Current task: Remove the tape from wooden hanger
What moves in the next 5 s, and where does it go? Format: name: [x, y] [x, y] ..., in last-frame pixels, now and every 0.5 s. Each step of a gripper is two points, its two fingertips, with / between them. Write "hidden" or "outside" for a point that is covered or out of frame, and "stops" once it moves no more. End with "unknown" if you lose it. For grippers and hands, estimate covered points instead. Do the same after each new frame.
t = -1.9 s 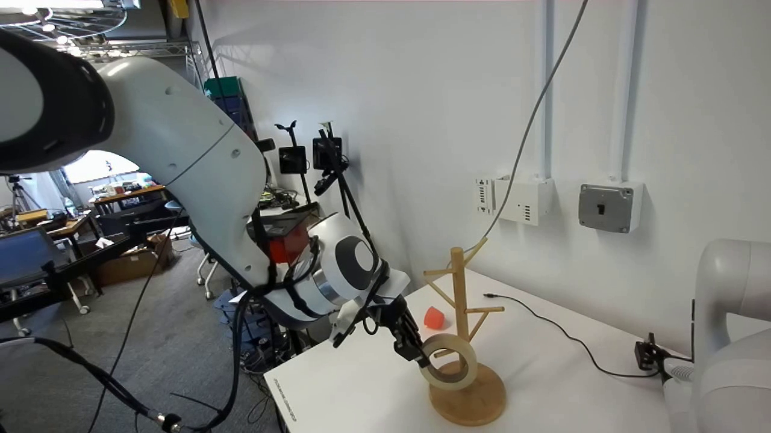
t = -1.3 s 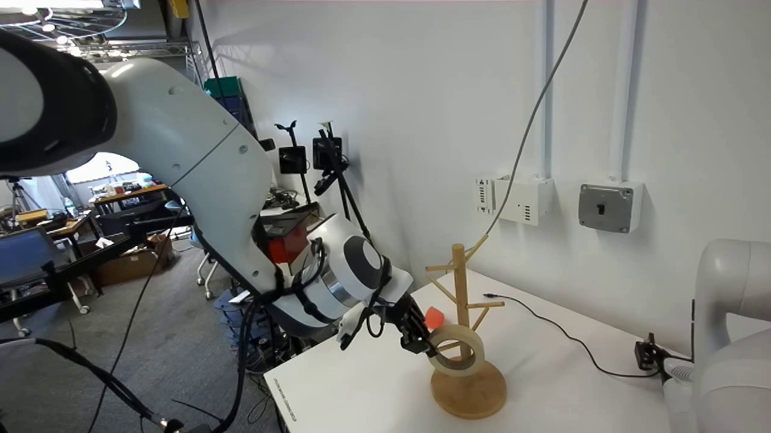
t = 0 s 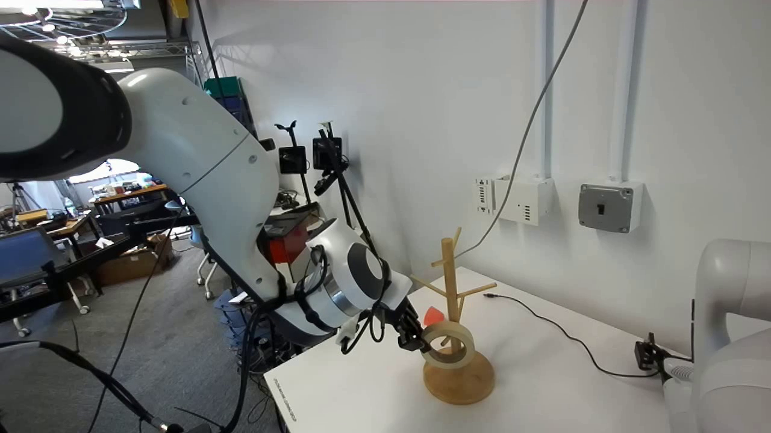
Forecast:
beige masking tape roll: [447, 345] [447, 345] [446, 345] [441, 346] [436, 346] [432, 347] [432, 347] [432, 348] [432, 352] [431, 363] [432, 369]
gripper: [426, 349]/[424, 339] [426, 350]/[424, 340] [426, 349]/[424, 339] [423, 347]/[421, 337] [418, 338]/[416, 328] [409, 353]/[408, 342] [413, 347]/[411, 336] [410, 346]/[408, 335] [407, 356]/[407, 344] [406, 365]/[407, 352] [403, 370]/[406, 357]

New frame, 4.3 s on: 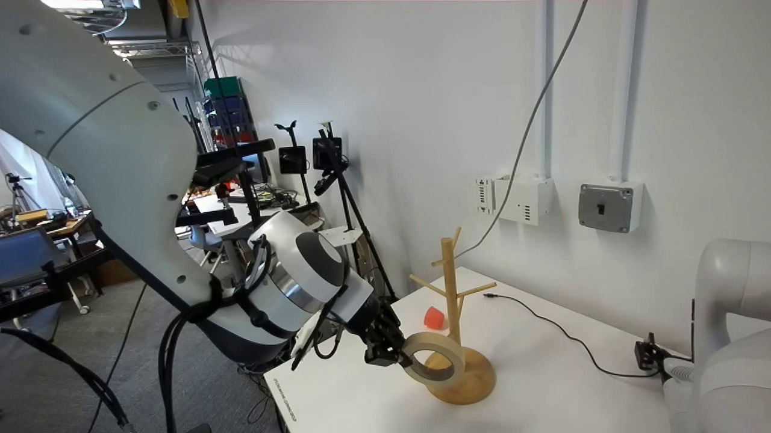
beige masking tape roll: [432, 360] [429, 369] [439, 369] [445, 367] hidden hidden hidden hidden [494, 432] [496, 430] [499, 428]
gripper: [407, 362]/[408, 350] [402, 369]/[404, 356] [415, 364]/[419, 350] [420, 365]/[426, 350] [422, 422]/[428, 406] outside outside outside/[472, 414] outside/[463, 394] outside/[452, 394] [441, 432]/[451, 380]

